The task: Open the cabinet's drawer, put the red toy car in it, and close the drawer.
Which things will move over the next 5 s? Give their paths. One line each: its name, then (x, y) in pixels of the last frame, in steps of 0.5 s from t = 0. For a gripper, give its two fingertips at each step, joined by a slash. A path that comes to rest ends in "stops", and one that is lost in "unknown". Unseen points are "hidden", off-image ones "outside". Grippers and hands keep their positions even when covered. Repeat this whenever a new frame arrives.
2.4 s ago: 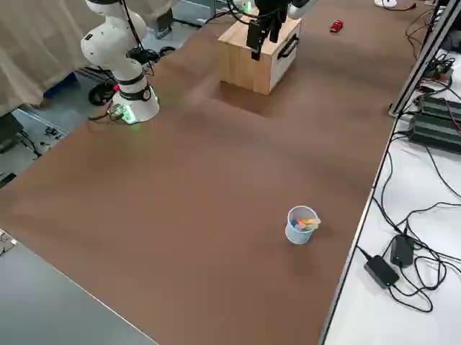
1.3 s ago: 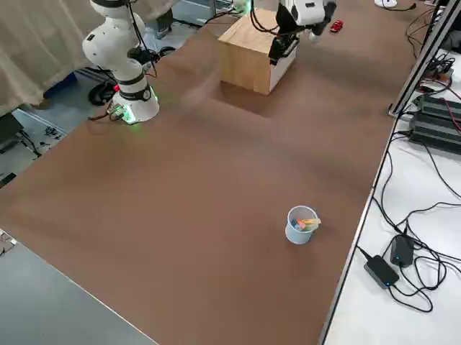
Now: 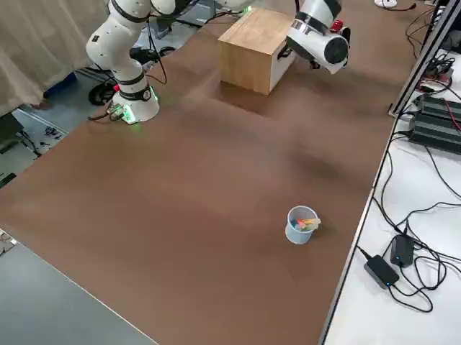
robot's left gripper: (309, 12)/(309, 12) (302, 17)/(302, 17) stops
robot's right gripper: (311, 59)/(312, 36) (308, 60)/(311, 38) (297, 62)/(301, 42) (290, 58)/(294, 39) (288, 53)/(291, 34) (286, 55)/(288, 35) (284, 57)/(286, 37) (284, 57)/(286, 38) (285, 58)/(288, 39) (286, 60)/(290, 41) (287, 58)/(289, 43)

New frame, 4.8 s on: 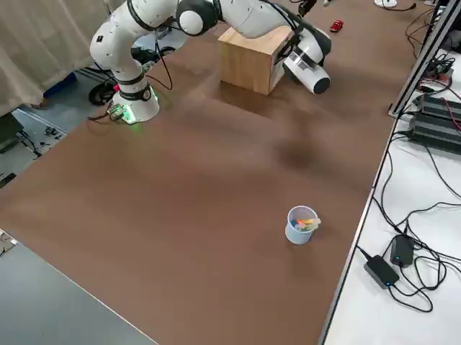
wooden drawer with black handle: (269, 45) (269, 45) (269, 45) (269, 45) (270, 45) (272, 46) (274, 47) (277, 47) (280, 48) (283, 49) (286, 50)
robot's right gripper: (287, 60)/(290, 42) (287, 57)/(289, 44) (287, 54)/(288, 46) (287, 51)/(288, 47) (287, 51)/(288, 48) (290, 52)/(291, 48) (293, 53)/(294, 50) (296, 54)/(296, 51) (299, 56)/(300, 52) (304, 57)/(305, 53) (306, 58)/(307, 54)

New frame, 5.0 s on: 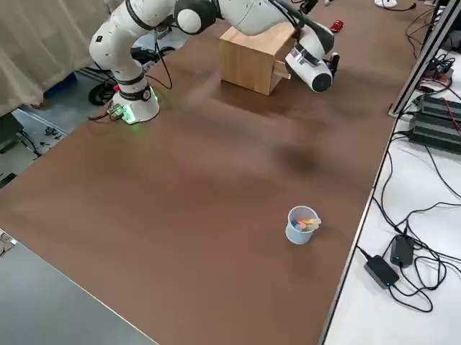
wooden drawer with black handle: (286, 50) (292, 51) (297, 53) (301, 54) stops
robot's left gripper: (300, 19)/(301, 19) (301, 19)/(301, 19) (300, 19)/(300, 19) (299, 19)/(299, 18) (305, 16)/(305, 16) (332, 3)/(332, 1) outside (350, 7)/outside (348, 15)/(337, 10) (345, 23)/(333, 18) (342, 27)/(332, 22)
robot's right gripper: (306, 58)/(307, 54) (312, 60)/(313, 56) (318, 64)/(319, 57) (324, 73)/(330, 54) (330, 73)/(336, 53) (332, 70)/(337, 48) (324, 70)/(331, 45) (308, 72)/(316, 47) (285, 92)/(295, 69) (285, 90)/(295, 70) (279, 68)/(292, 51)

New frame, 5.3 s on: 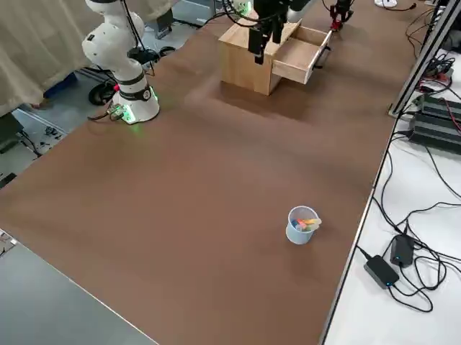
red toy car: (336, 26) (345, 19) hidden hidden hidden (302, 43) (301, 48) stops
robot's left gripper: (341, 26)/(335, 24) (348, 20)/(341, 19) (346, 18)/(338, 17) (331, 13)/(323, 12) (314, 28)/(306, 25) (308, 42)/(301, 39) (308, 47)/(298, 42) (318, 38)/(302, 32) (338, 10)/(324, 4) outside outside
robot's right gripper: (260, 62)/(276, 43) (262, 61)/(277, 43) (274, 62)/(287, 45) (285, 69)/(296, 52) (298, 73)/(307, 55) (302, 72)/(310, 54) (304, 71)/(313, 53) (312, 67)/(320, 50) (315, 57)/(318, 50) (320, 50)/(321, 49) (329, 56)/(329, 55)

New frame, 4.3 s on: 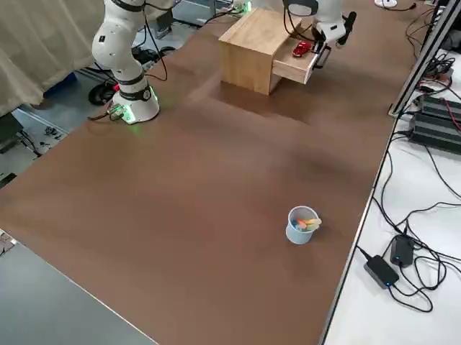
wooden drawer with black handle: (301, 54) (301, 54) (301, 54) (301, 54) (300, 53) (299, 53) (295, 52) (291, 51) (281, 48) (271, 46) (269, 45)
robot's right gripper: (317, 52)/(319, 49) (326, 52)/(326, 51) (329, 59)/(330, 58) (327, 58)/(327, 58) (322, 57)/(322, 57) (318, 58)/(318, 58) (314, 58)/(314, 58) (311, 56)/(311, 56) (302, 53)/(302, 53) (285, 48)/(285, 48) (285, 48)/(286, 48)

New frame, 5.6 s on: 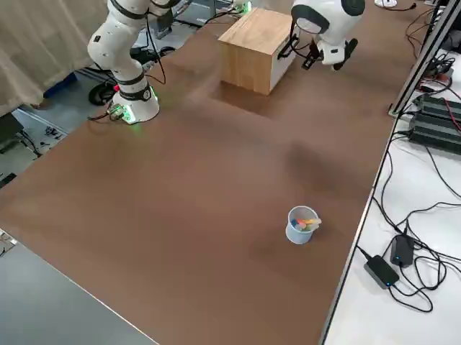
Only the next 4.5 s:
robot's right gripper: (305, 66)/(312, 56) (306, 87)/(322, 69) (298, 102)/(317, 85) (291, 79)/(313, 62) (264, 51)/(287, 33) (247, 45)/(269, 30) (246, 47)/(267, 31) (247, 49)/(265, 34) (248, 55)/(267, 39) (247, 58)/(265, 43)

